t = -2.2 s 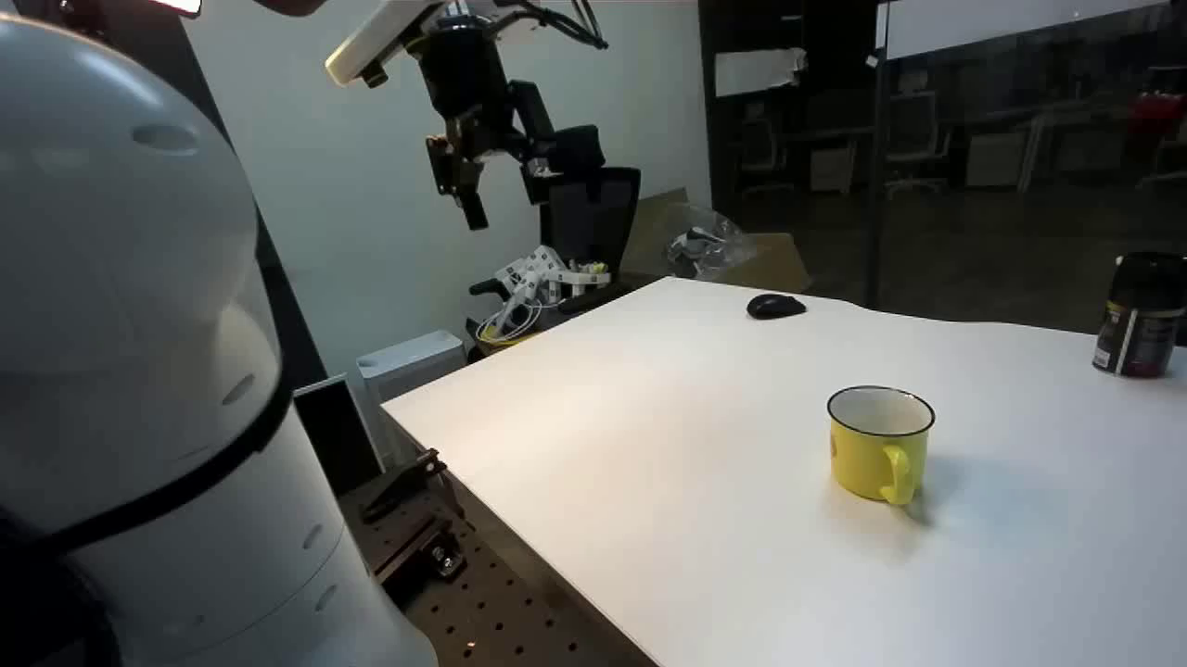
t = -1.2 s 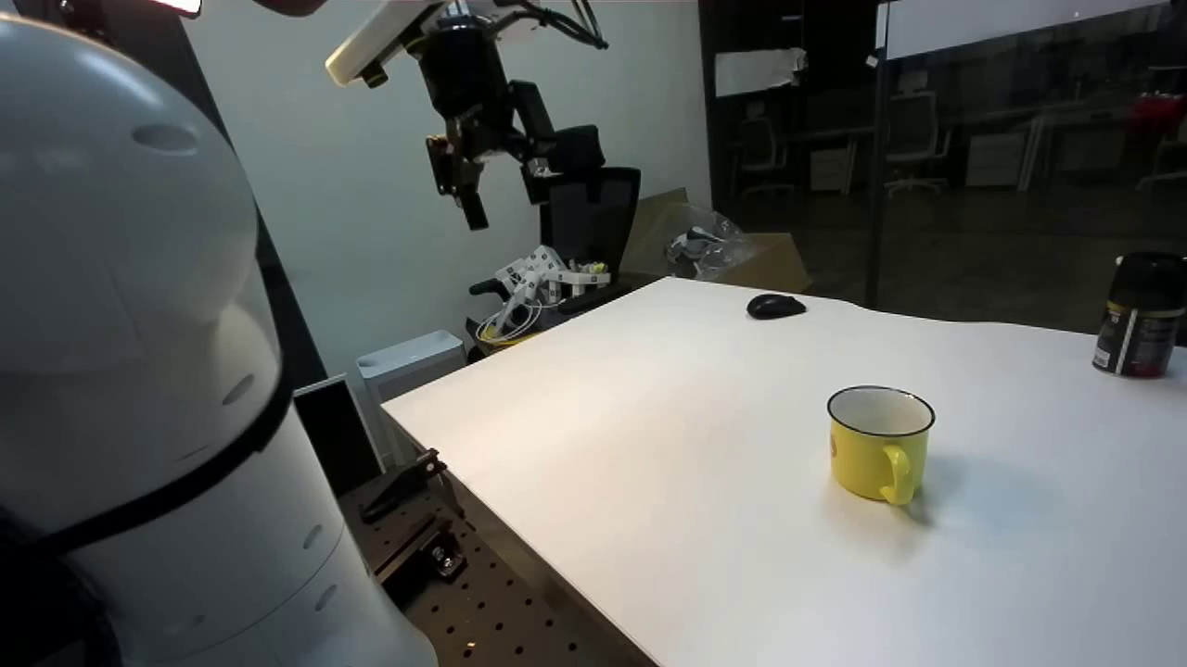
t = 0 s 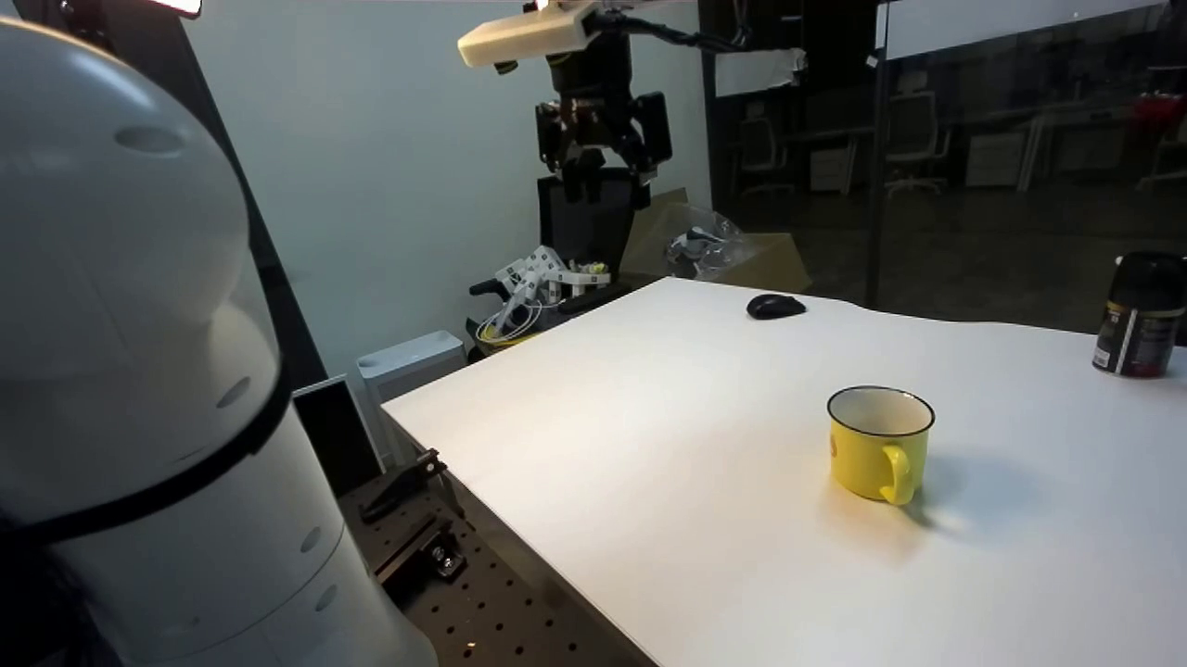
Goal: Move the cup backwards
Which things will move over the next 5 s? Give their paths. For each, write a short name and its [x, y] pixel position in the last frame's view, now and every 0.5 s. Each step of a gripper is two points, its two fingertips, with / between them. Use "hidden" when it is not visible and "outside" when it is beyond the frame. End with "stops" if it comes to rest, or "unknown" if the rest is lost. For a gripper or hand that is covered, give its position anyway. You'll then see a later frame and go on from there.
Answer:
gripper: [643, 205]/[580, 200] [770, 229]/[701, 217] [848, 282]/[776, 263] [876, 312]/[804, 286] [915, 359]/[841, 330] [911, 378]/[841, 349] [886, 384]/[824, 357] [879, 387]/[819, 360] [881, 386]/[823, 359] [885, 342]/[830, 318] [825, 356]/[781, 328]

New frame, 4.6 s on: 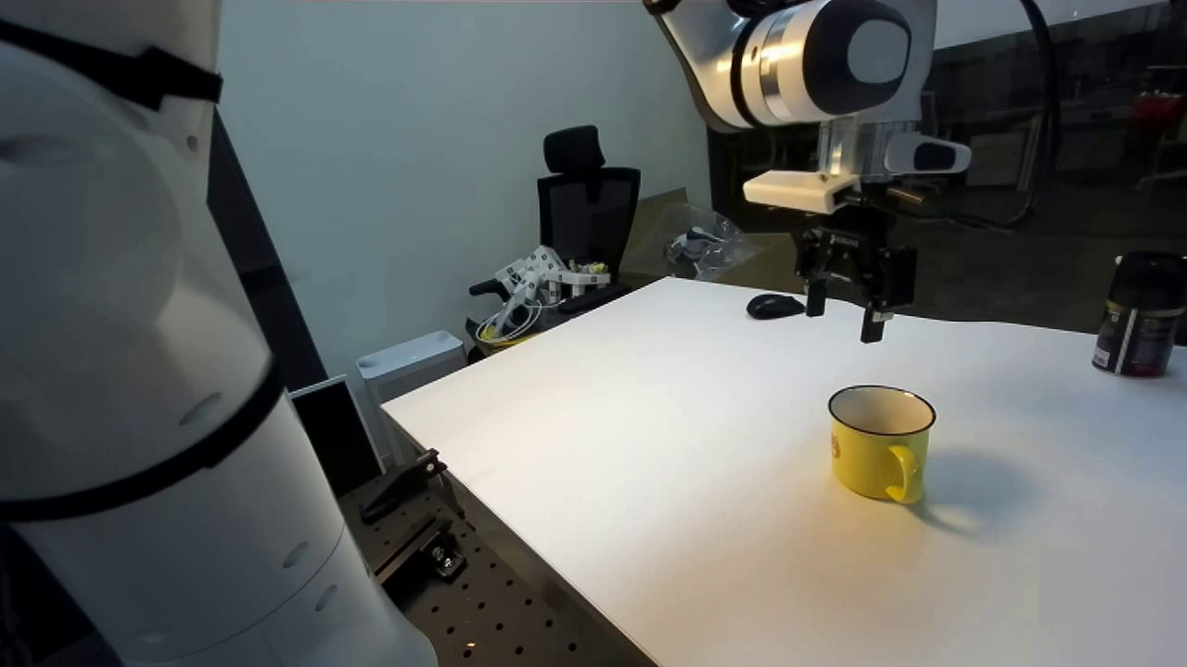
gripper: [872, 339]/[820, 316] [826, 360]/[782, 331] [856, 397]/[808, 357] [906, 427]/[847, 379] [911, 416]/[849, 372] [910, 382]/[846, 349] [903, 388]/[844, 355] [889, 387]/[839, 353] [857, 410]/[819, 372] [845, 418]/[811, 378] [863, 418]/[837, 387]

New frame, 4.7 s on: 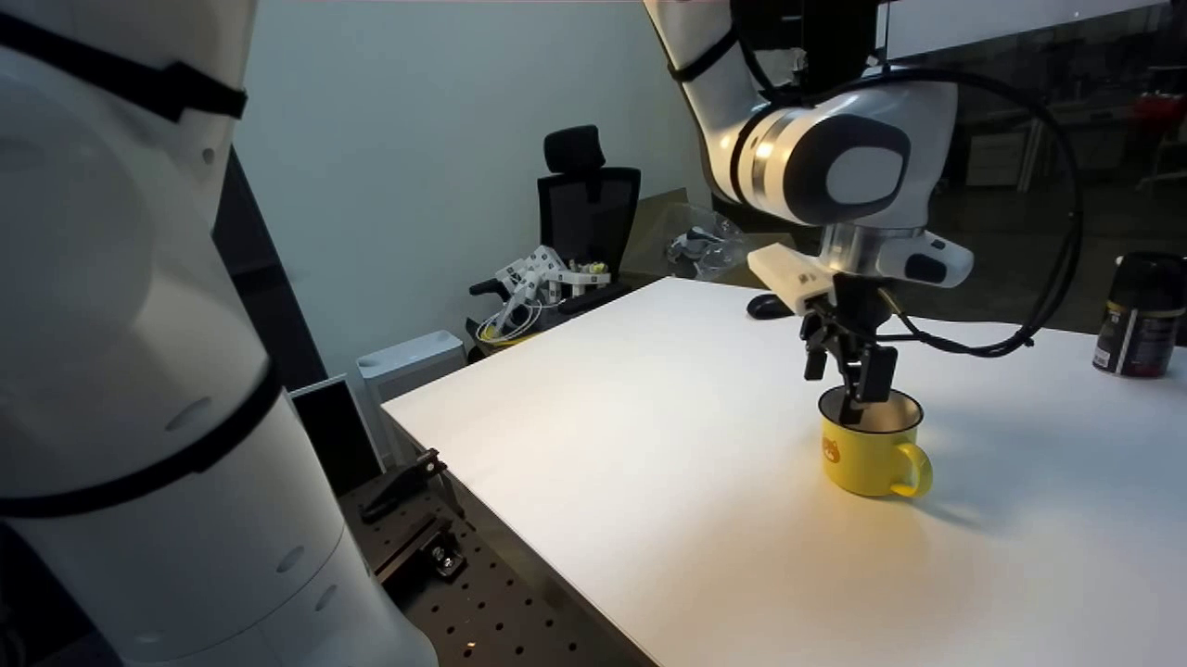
yellow mug: [874, 443] [879, 440] [885, 436] [888, 432] [876, 424] [871, 412] [879, 391] [887, 370] [891, 358] stops
gripper: [850, 420]/[815, 380] [871, 416]/[852, 395] [866, 408]/[862, 403] [861, 406]/[856, 401] [860, 405]/[854, 400] [829, 386]/[823, 382] [835, 363]/[828, 361] [858, 347]/[851, 345] [861, 344]/[855, 342] [870, 339]/[839, 327] [880, 315]/[832, 298]

